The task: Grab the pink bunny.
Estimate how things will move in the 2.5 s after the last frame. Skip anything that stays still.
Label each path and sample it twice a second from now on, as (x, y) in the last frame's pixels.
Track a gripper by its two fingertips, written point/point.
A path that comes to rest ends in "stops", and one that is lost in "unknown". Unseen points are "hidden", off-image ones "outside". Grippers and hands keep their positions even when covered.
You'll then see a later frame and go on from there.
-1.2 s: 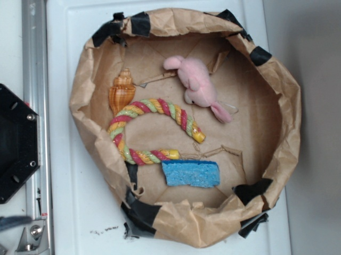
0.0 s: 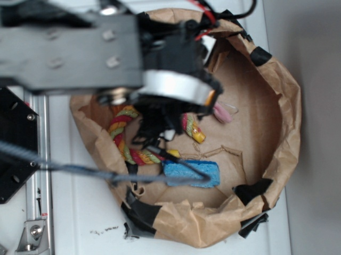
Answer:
pink plush bunny: (197, 86) (197, 86) (196, 87) (197, 91) (201, 96) (216, 79)
robot's right gripper: (204, 74)/(178, 128) (205, 62)/(174, 102) (216, 77)/(185, 109) (209, 84)/(184, 106) (213, 89)/(192, 109) (225, 64)/(204, 97)

